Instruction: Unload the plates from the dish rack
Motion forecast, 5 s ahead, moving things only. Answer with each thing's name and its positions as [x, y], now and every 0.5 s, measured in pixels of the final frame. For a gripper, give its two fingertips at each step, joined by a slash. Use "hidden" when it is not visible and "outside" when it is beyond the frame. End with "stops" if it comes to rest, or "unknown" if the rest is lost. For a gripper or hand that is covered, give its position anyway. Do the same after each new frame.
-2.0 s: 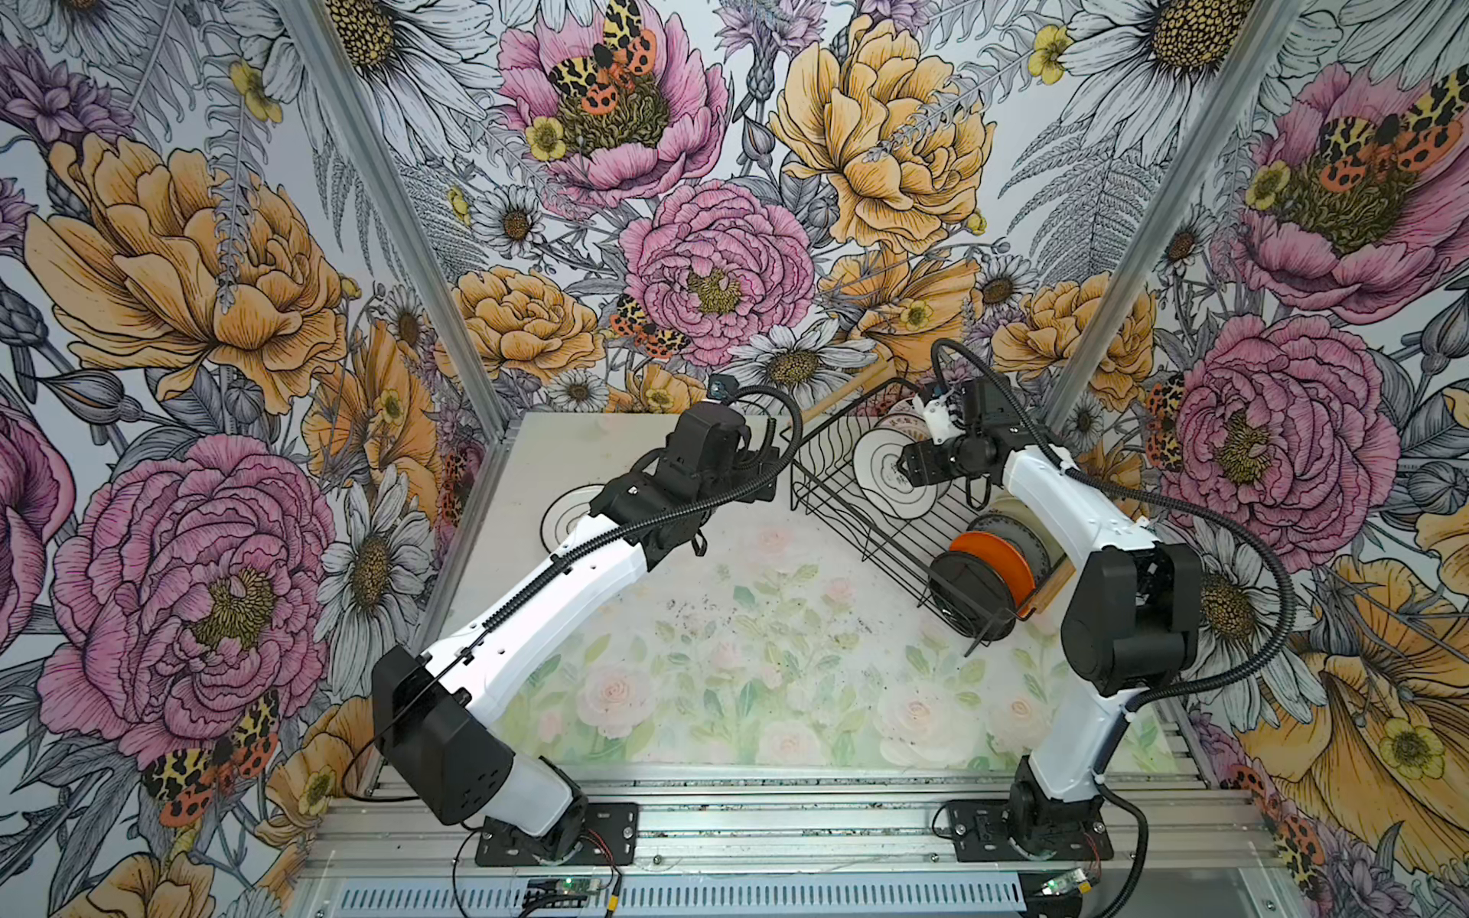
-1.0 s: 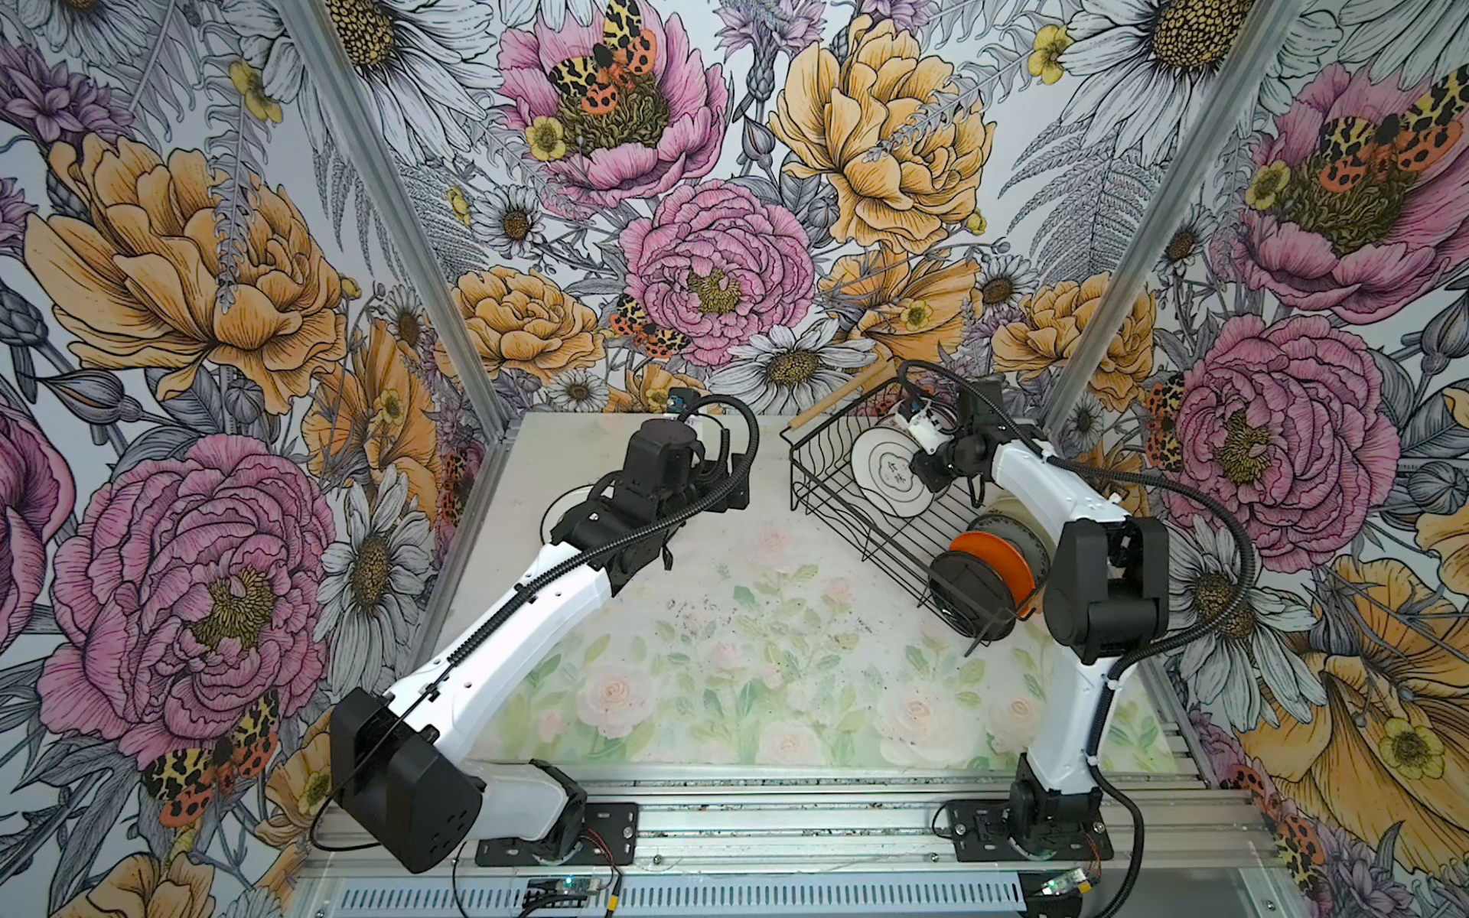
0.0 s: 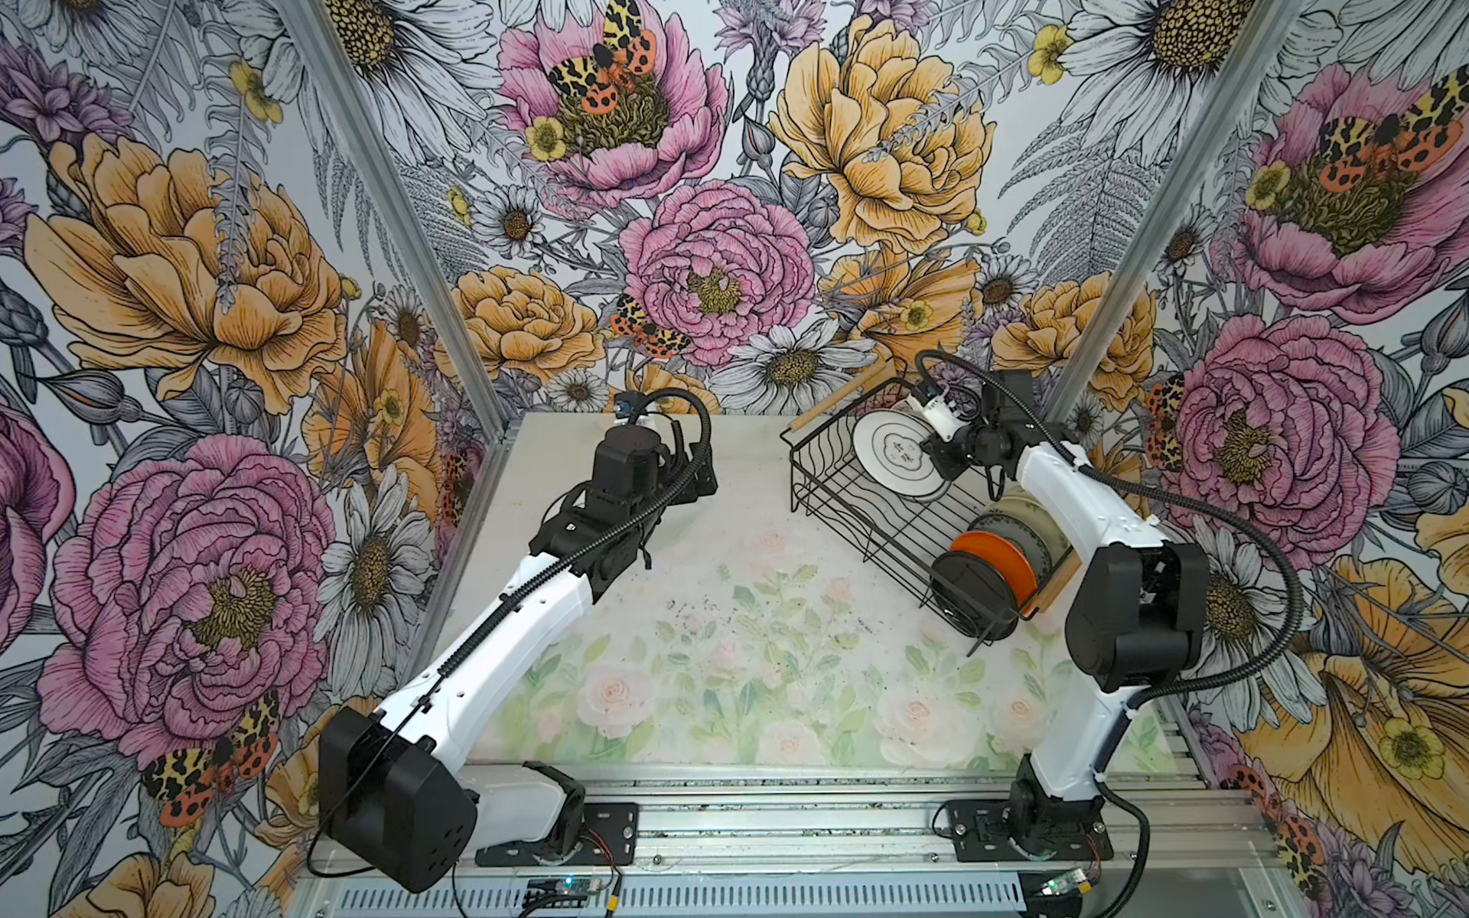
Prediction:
white plate with thin black rim: [900, 452] [932, 363] [866, 385] [800, 406] [732, 418] [707, 431] [695, 438] [687, 442] [677, 435] [606, 434] [539, 486]
robot's left gripper: [648, 457]/[709, 447] [636, 459]/[699, 454] [607, 484]/[670, 472] [608, 490]/[662, 471] [639, 485]/[682, 466] [642, 478]/[674, 459] [645, 471]/[666, 451] [654, 457]/[659, 451] [657, 455]/[659, 453] [573, 438]/[575, 437] [507, 515]/[509, 512]
robot's right gripper: [922, 446]/[925, 444] [962, 371]/[966, 368] [946, 387]/[949, 388] [838, 421]/[838, 423] [747, 443]/[747, 445] [735, 454]/[735, 456] [722, 453]/[722, 456] [715, 459]/[716, 461] [711, 452]/[716, 464] [736, 447]/[774, 454] [796, 442]/[852, 432]

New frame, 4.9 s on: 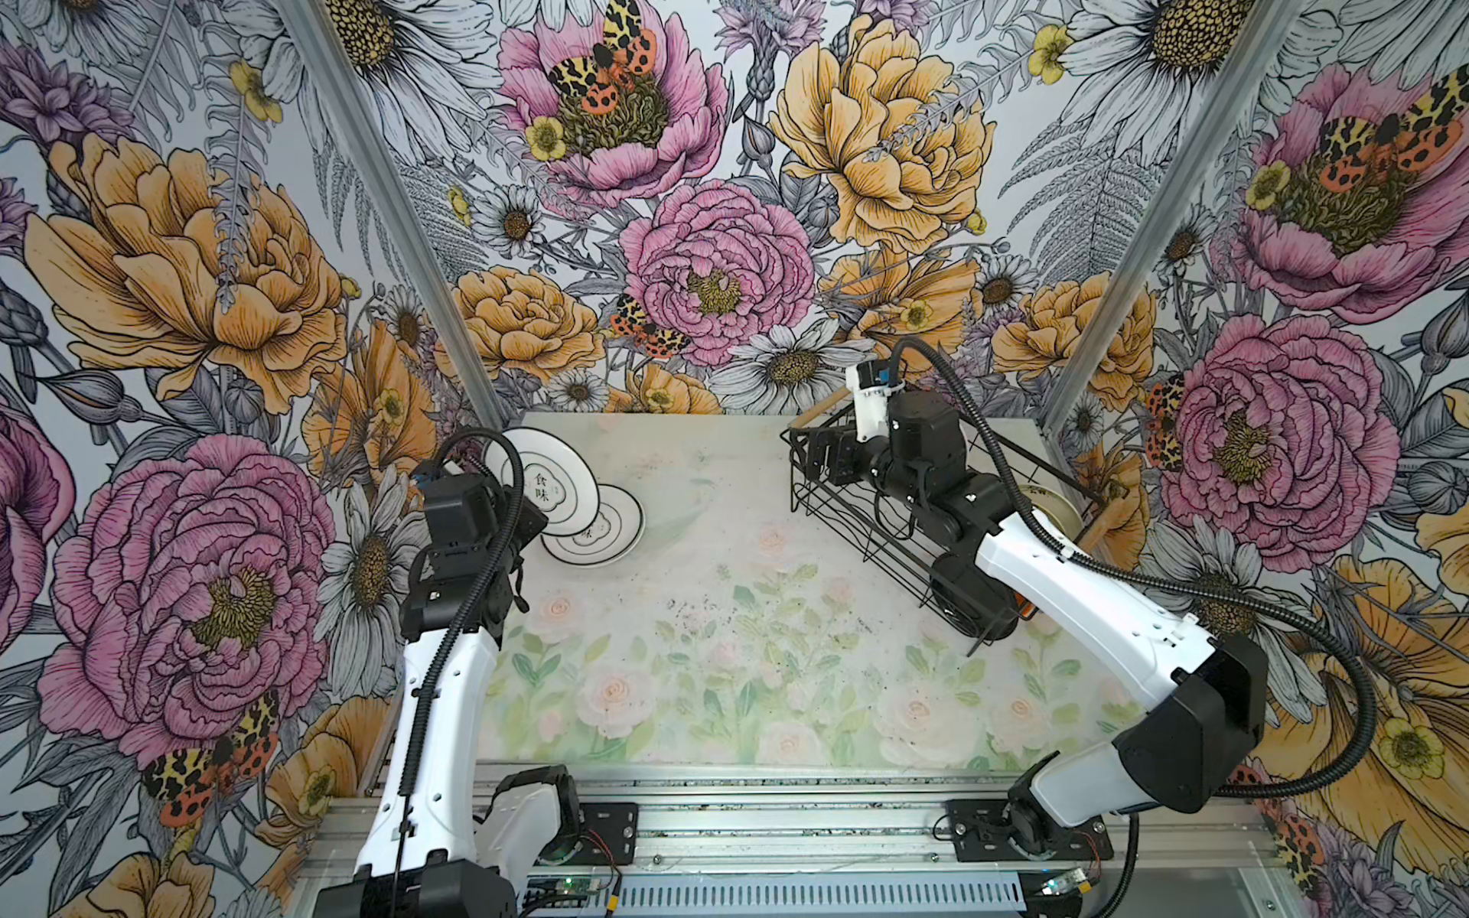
white plate with thin black rim: [542, 482] [530, 500] [547, 503] [563, 506] [575, 512] [579, 510] [583, 511] stops
robot's left gripper: [516, 502]/[518, 499] [508, 526]/[510, 523] [536, 536]/[537, 533] [547, 530]/[548, 527] [558, 535]/[559, 532] [564, 532]/[565, 530] [568, 531]/[570, 526] [569, 545]/[573, 535] [569, 553]/[574, 537] stops
robot's right gripper: [792, 434]/[848, 426] [807, 453]/[864, 442] [812, 457]/[869, 448] [812, 458]/[869, 448] [815, 459]/[872, 451] [822, 458]/[880, 451] [826, 458]/[885, 452] stops

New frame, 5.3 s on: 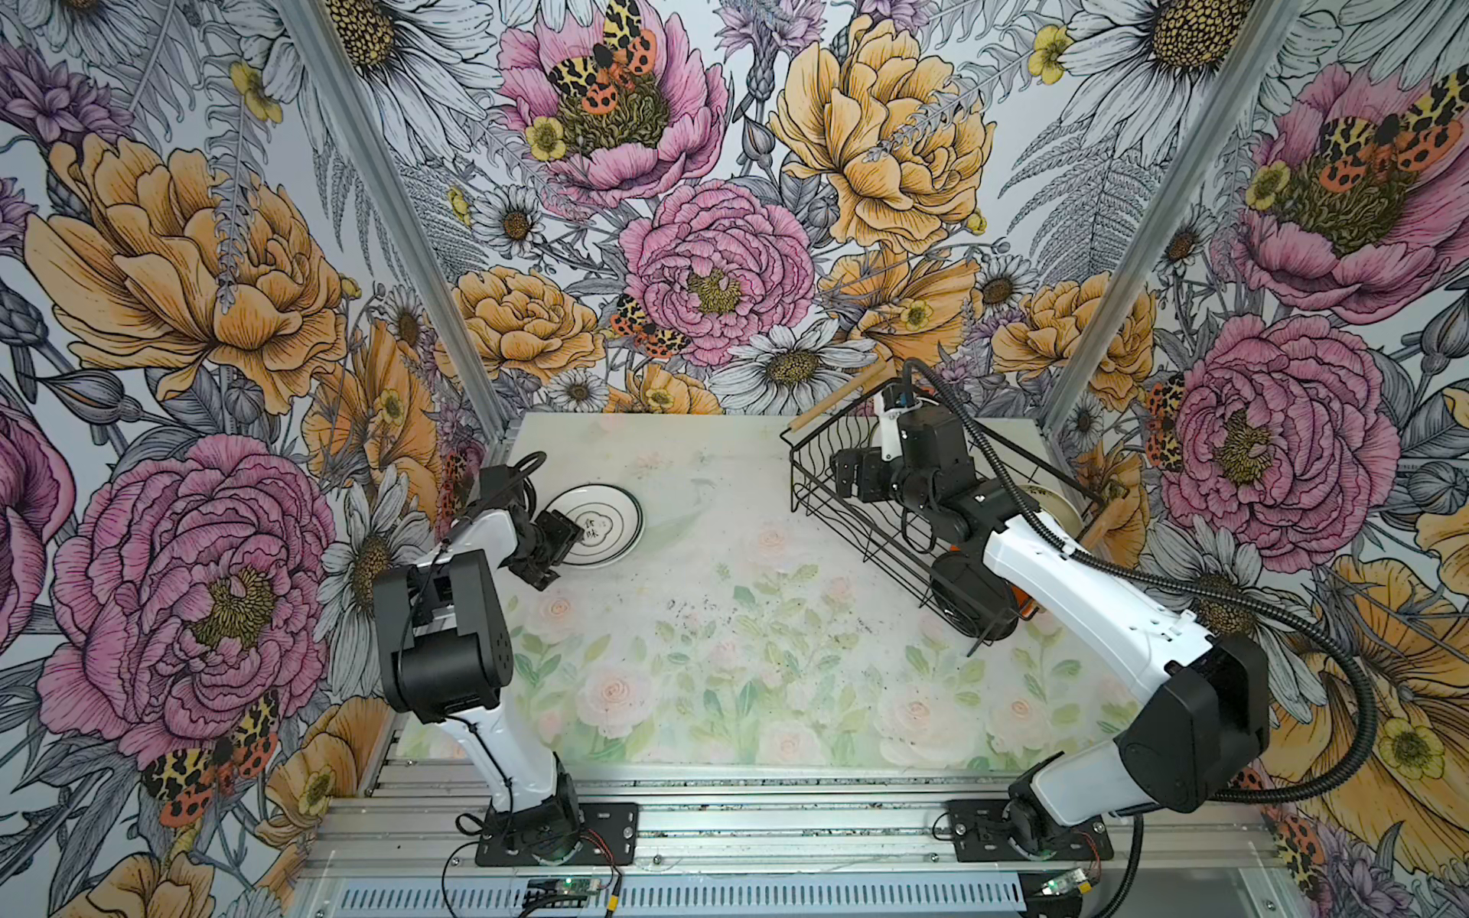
white plate with orange sunburst: hidden hidden [914, 454] [914, 454] [914, 454] [914, 454] [914, 454] [911, 454] [911, 454] [911, 453] [916, 409]
robot's left gripper: [558, 572]/[581, 538] [560, 570]/[601, 530] [622, 496]/[681, 479] [645, 483]/[710, 485] [645, 471]/[710, 475] [645, 472]/[710, 478] [646, 471]/[711, 478] [640, 478]/[704, 483] [634, 481]/[697, 485] stops
robot's right gripper: [834, 459]/[892, 454] [870, 446]/[929, 447] [931, 447]/[988, 436] [930, 436]/[969, 422] [923, 446]/[954, 435] [926, 454]/[947, 445] [929, 458]/[944, 450] [932, 457]/[941, 451] [933, 455]/[937, 452] [935, 451]/[937, 449] [940, 415]/[942, 413]

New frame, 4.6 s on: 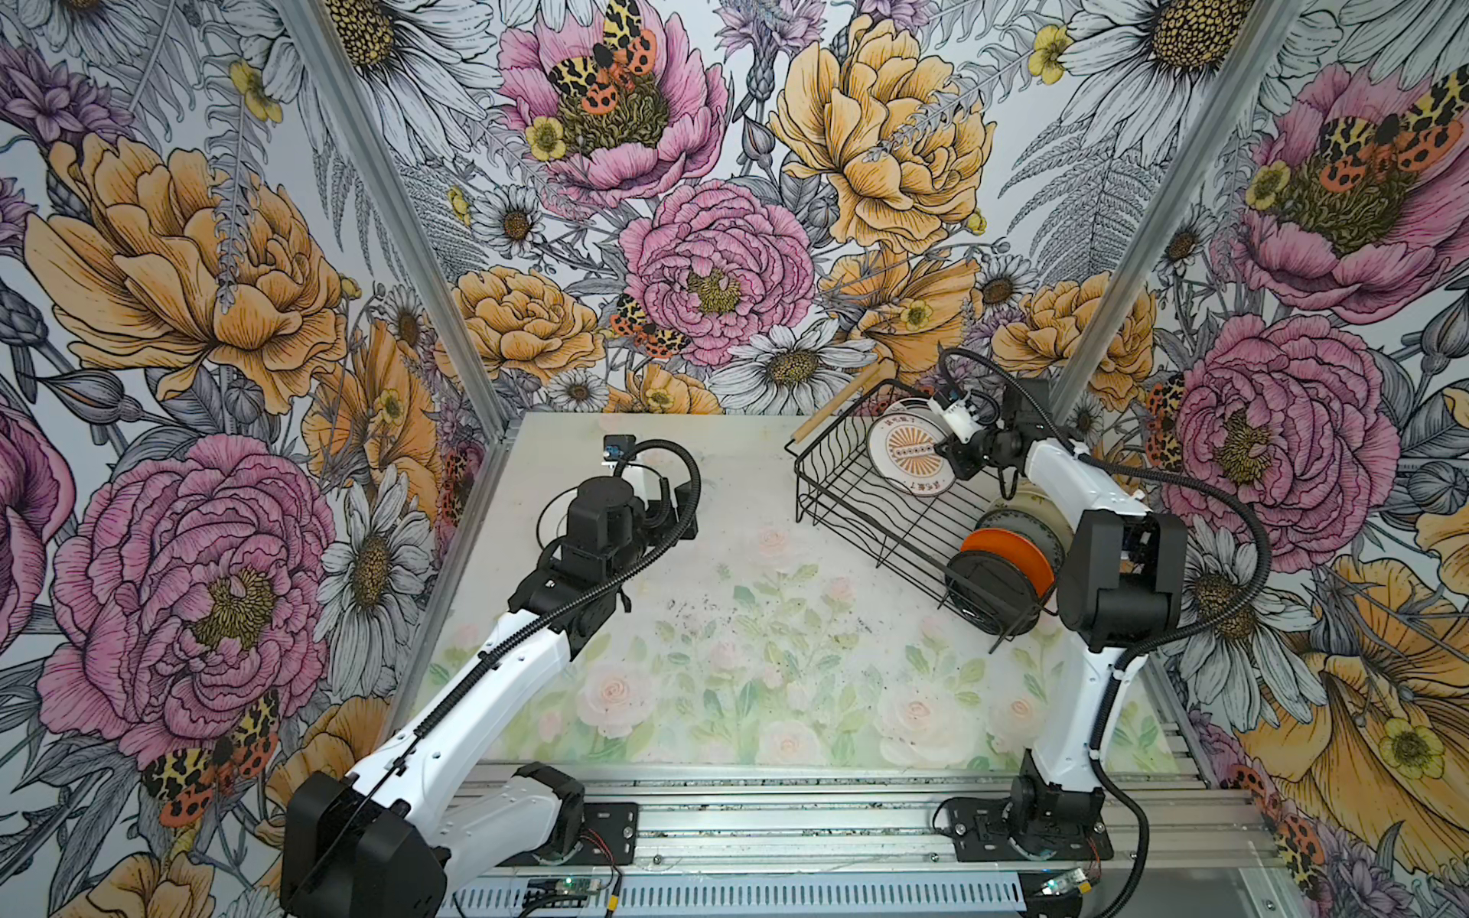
white plate with orange sunburst: [911, 452] [917, 398] [922, 343] [868, 396] [809, 438] [762, 439] [741, 443] [732, 440] [698, 441] [624, 474] [535, 526]
robot's left gripper: [631, 485]/[693, 485] [630, 490]/[689, 481] [614, 479]/[673, 466] [628, 479]/[680, 464] [658, 481]/[696, 463] [681, 481]/[711, 463] [700, 459]/[712, 449] [704, 456]/[707, 453] [691, 456]/[693, 454] [575, 451]/[578, 449] [516, 547]/[518, 544]
robot's right gripper: [935, 448]/[938, 446] [944, 397]/[947, 395] [956, 354]/[960, 352] [916, 412]/[917, 413] [819, 474]/[819, 477] [780, 466]/[780, 469] [761, 471]/[762, 474] [754, 464]/[755, 466] [742, 450]/[754, 471] [790, 421]/[848, 425] [824, 441]/[891, 434]

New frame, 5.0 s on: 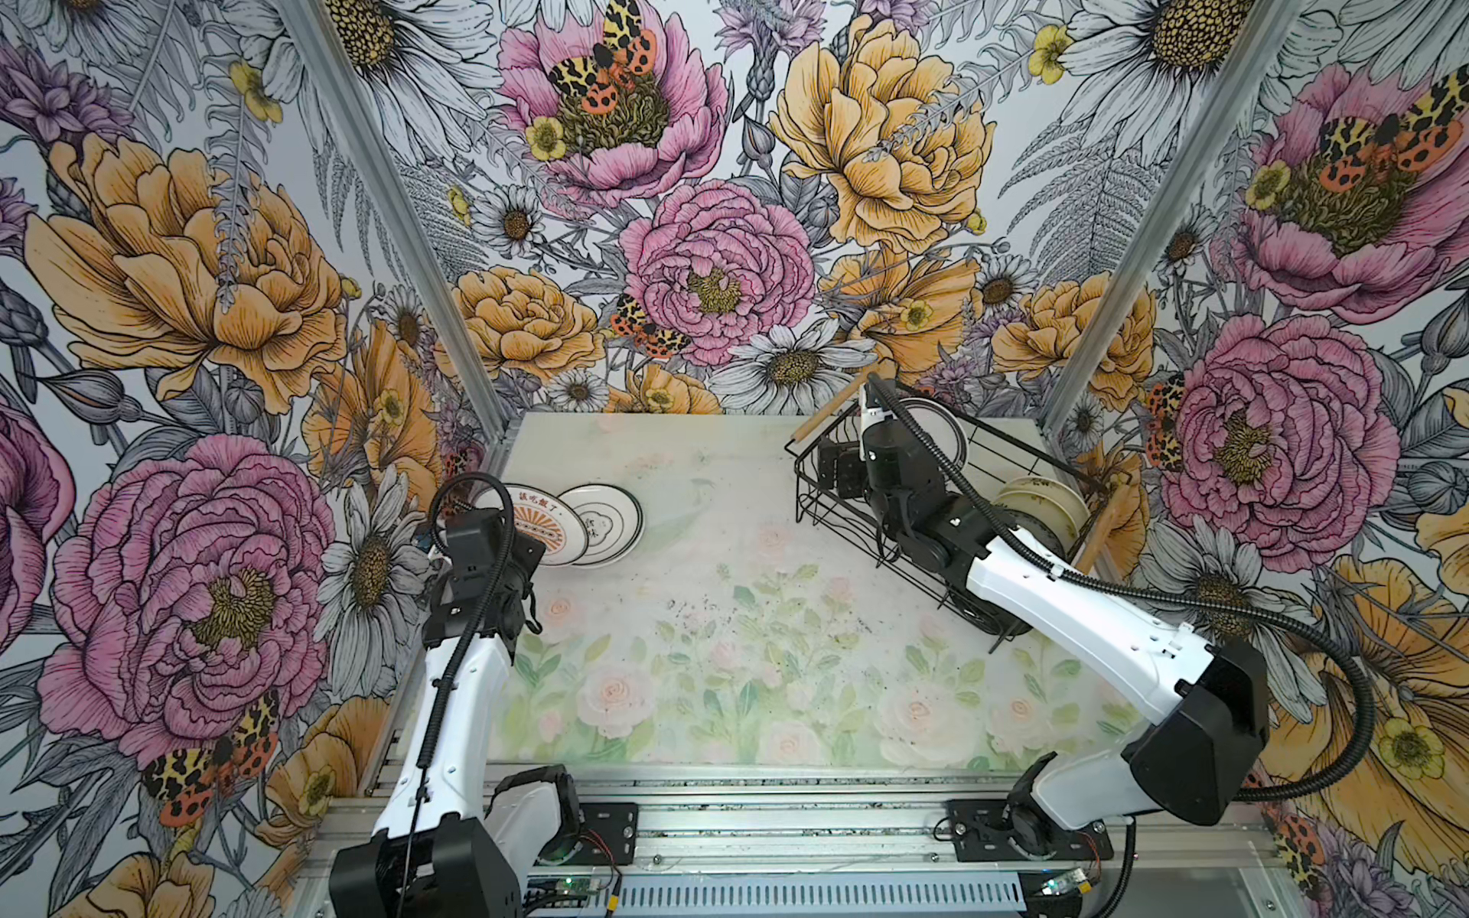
white plate with orange sunburst: [535, 526] [549, 503] [565, 503] [572, 509] [579, 516] [584, 521] stops
robot's left gripper: [516, 547]/[518, 544] [533, 528]/[534, 525] [553, 529]/[553, 526] [563, 533]/[563, 530] [567, 541]/[567, 538] [572, 545]/[572, 542] [574, 550]/[575, 541] [570, 553]/[576, 527] [567, 563]/[577, 536] [566, 558]/[582, 529] [566, 557]/[585, 526]
robot's right gripper: [824, 441]/[891, 434] [818, 457]/[882, 446] [816, 454]/[880, 443] [814, 455]/[878, 444] [813, 456]/[877, 445] [812, 458]/[876, 446] [812, 458]/[876, 446] [810, 463]/[872, 450] stops

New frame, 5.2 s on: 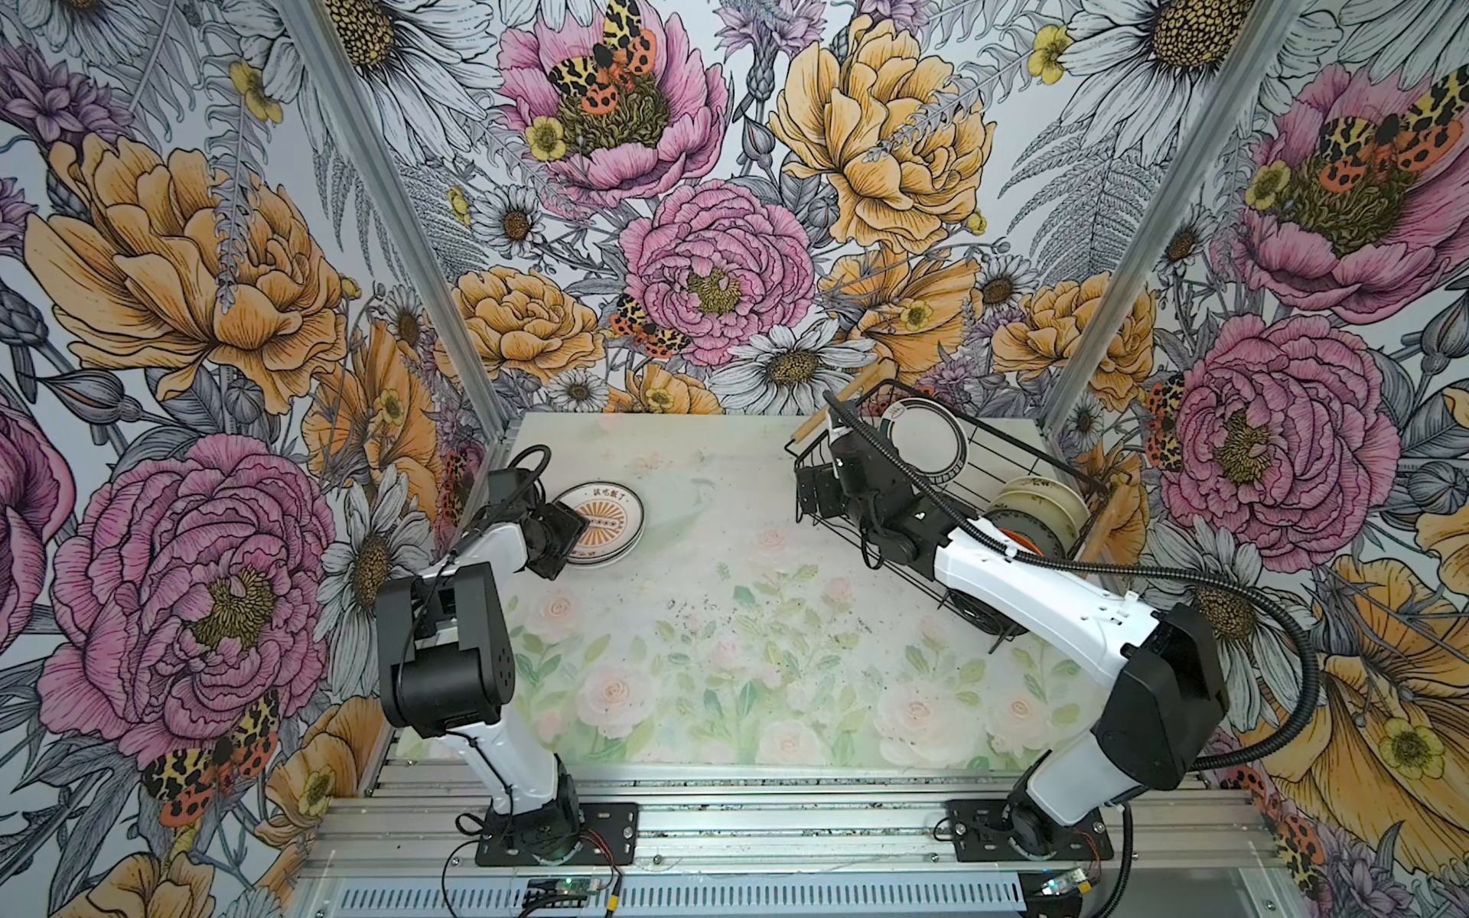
robot's left gripper: [566, 557]/[585, 525] [556, 562]/[579, 526] [545, 577]/[570, 541] [522, 566]/[561, 526] [515, 558]/[559, 515] [529, 529]/[576, 490] [527, 517]/[574, 479] [527, 514]/[573, 476] [526, 515]/[573, 478] [533, 523]/[580, 487] [542, 528]/[589, 493]
robot's right gripper: [806, 471]/[867, 456] [806, 471]/[867, 456] [809, 471]/[870, 456] [912, 435]/[970, 426] [938, 425]/[985, 416] [933, 428]/[969, 422] [936, 441]/[969, 432] [943, 441]/[966, 430] [943, 441]/[955, 433] [943, 441]/[947, 438] [941, 441]/[944, 438]

